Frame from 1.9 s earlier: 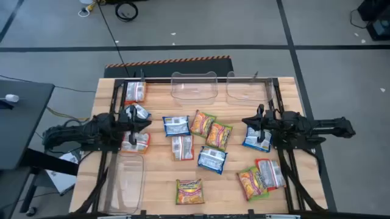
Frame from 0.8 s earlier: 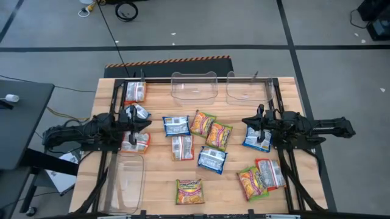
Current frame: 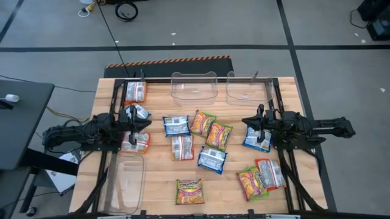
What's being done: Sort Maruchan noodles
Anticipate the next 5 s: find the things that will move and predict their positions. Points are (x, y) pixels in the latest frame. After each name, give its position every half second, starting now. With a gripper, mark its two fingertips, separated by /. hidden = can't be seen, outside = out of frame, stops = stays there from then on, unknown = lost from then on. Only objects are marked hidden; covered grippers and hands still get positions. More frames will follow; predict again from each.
blue noodle packet: (257, 138) (257, 138) (257, 138) (257, 138) (257, 138) (257, 138) (257, 138) (257, 138) (258, 138) (256, 138) (247, 125)
robot's right gripper: (242, 120)/(242, 119) (242, 120)/(242, 119) (242, 119)/(242, 118) (244, 115)/(244, 114) (247, 106)/(247, 106) (241, 113)/(241, 113) (242, 135)/(242, 134) (251, 143)/(254, 136) (249, 147)/(252, 140) (250, 143)/(251, 142) (247, 122)/(247, 122)

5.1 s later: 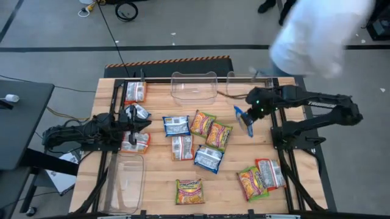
blue noodle packet: (244, 121) (221, 114) (226, 140) (239, 153) (238, 154) (236, 153) (232, 109) (235, 81) (233, 84) (230, 87) (228, 88)
robot's right gripper: (245, 118)/(245, 118) (224, 111)/(224, 111) (237, 152)/(237, 151) (253, 164)/(252, 158) (232, 152)/(237, 144) (232, 146)/(232, 146) (231, 104)/(231, 104) (235, 76)/(235, 75) (231, 82)/(231, 81) (228, 86)/(230, 81) (230, 85)/(233, 80)

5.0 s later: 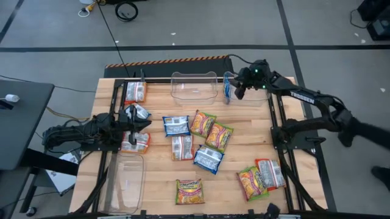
blue noodle packet: (208, 159) (208, 159) (208, 159) (208, 159) (208, 159) (209, 158) (209, 155) (210, 148) (220, 131) (230, 97) (236, 82)
robot's left gripper: (152, 121)/(152, 122) (152, 121)/(152, 122) (152, 121)/(152, 122) (152, 121)/(152, 122) (152, 121)/(152, 122) (152, 121)/(152, 122) (152, 121)/(152, 122) (152, 122)/(152, 123) (154, 125)/(154, 126) (157, 129)/(157, 130) (157, 128)/(157, 129)
robot's right gripper: (230, 85)/(233, 80) (219, 130)/(219, 124) (211, 167)/(210, 158) (210, 179)/(202, 171) (207, 170)/(200, 164) (210, 169)/(204, 164) (205, 164)/(204, 164) (207, 150)/(207, 150) (215, 132)/(215, 131) (231, 90)/(231, 90) (235, 78)/(235, 78)

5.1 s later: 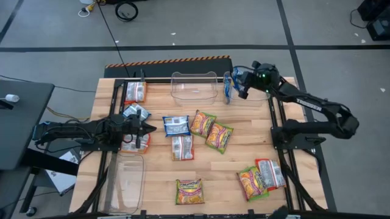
blue noodle packet: (237, 81) (233, 86) stops
blue noodle packet: (176, 126) (176, 126) (176, 126) (176, 126) (176, 126) (176, 126) (176, 126) (177, 126) (178, 126) (184, 117) (210, 89)
robot's right gripper: (235, 76)/(235, 76) (232, 85)/(232, 84) (232, 87)/(233, 84) (227, 94)/(228, 90) (200, 127)/(201, 123) (178, 142)/(179, 136) (177, 134)/(178, 129) (180, 134)/(180, 129) (178, 132)/(178, 131) (181, 117)/(181, 117) (213, 91)/(213, 91)

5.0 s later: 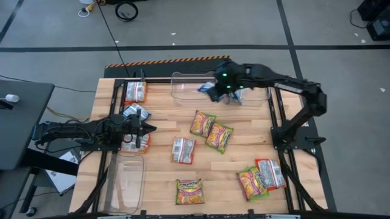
blue noodle packet: (210, 89) (245, 83) (242, 85) (240, 87) (238, 87) (241, 91) (242, 92) (245, 93) (248, 93) stops
robot's right gripper: (213, 91)/(213, 91) (250, 83)/(250, 83) (244, 84)/(244, 84) (238, 88)/(239, 88) (238, 89)/(241, 90) (233, 86)/(236, 85) (227, 89)/(232, 88) (235, 88)/(241, 87) (244, 86)/(250, 85) (245, 88)/(251, 87) (235, 90)/(240, 89)

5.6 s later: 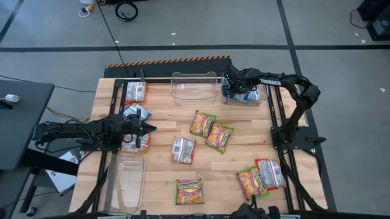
blue noodle packet: (248, 94) (248, 93) (248, 93) (248, 93) (248, 93) (248, 94) (248, 94) (247, 93) (245, 92) (242, 91) (240, 90)
robot's right gripper: (235, 91)/(238, 91) (235, 85)/(236, 85) (233, 87)/(233, 87) (232, 89)/(233, 89) (237, 89)/(240, 88) (244, 91)/(250, 89) (242, 90)/(248, 88) (245, 93)/(251, 91) (247, 93)/(248, 93) (240, 87)/(240, 87) (240, 91)/(243, 92)

